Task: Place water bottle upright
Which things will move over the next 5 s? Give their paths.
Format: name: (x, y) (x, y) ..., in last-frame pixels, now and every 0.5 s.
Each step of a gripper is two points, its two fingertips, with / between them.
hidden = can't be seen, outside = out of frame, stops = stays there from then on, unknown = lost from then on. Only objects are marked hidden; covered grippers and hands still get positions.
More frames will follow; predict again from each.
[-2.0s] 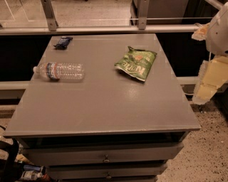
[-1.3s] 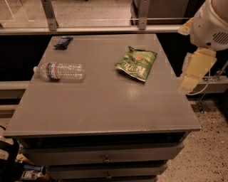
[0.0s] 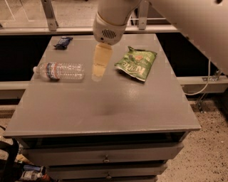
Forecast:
robot gripper with yellow fingers: (96, 80)/(103, 30) (77, 78)/(83, 30) (71, 76)/(76, 31) (68, 74)/(75, 34) (61, 71)/(74, 41) (54, 75)/(69, 46) (51, 80)/(66, 53) (52, 85)/(67, 58) (53, 87)/(67, 61) (55, 82)/(64, 64) (56, 79)/(62, 65)

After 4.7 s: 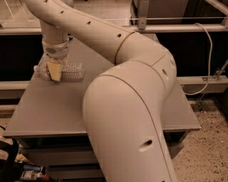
clear plastic water bottle: (60, 70) (59, 70) (57, 65) (55, 58) (55, 52) (56, 48) (61, 44) (60, 41) (56, 40) (51, 40) (46, 43)
robot gripper with yellow fingers: (57, 80)/(63, 66) (55, 79)/(61, 65) (54, 74)/(60, 60) (52, 68)/(59, 54) (52, 62)/(58, 49) (52, 57)/(58, 44) (55, 53)/(59, 40) (54, 49)/(57, 37) (49, 48)/(53, 36) (43, 48)/(47, 36) (37, 50)/(42, 38)

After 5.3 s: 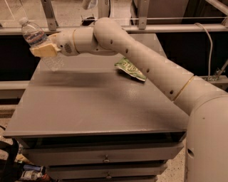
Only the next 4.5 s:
clear plastic water bottle: (42, 45) (44, 49) (47, 52) (49, 53) (51, 54) (52, 55) (53, 56) stops
robot gripper with yellow fingers: (32, 52)/(38, 40) (34, 56)/(41, 44) (36, 57)/(43, 45) (38, 57)/(45, 46) (40, 58)/(47, 47) (41, 59)/(49, 49) (43, 59)/(50, 49) stops

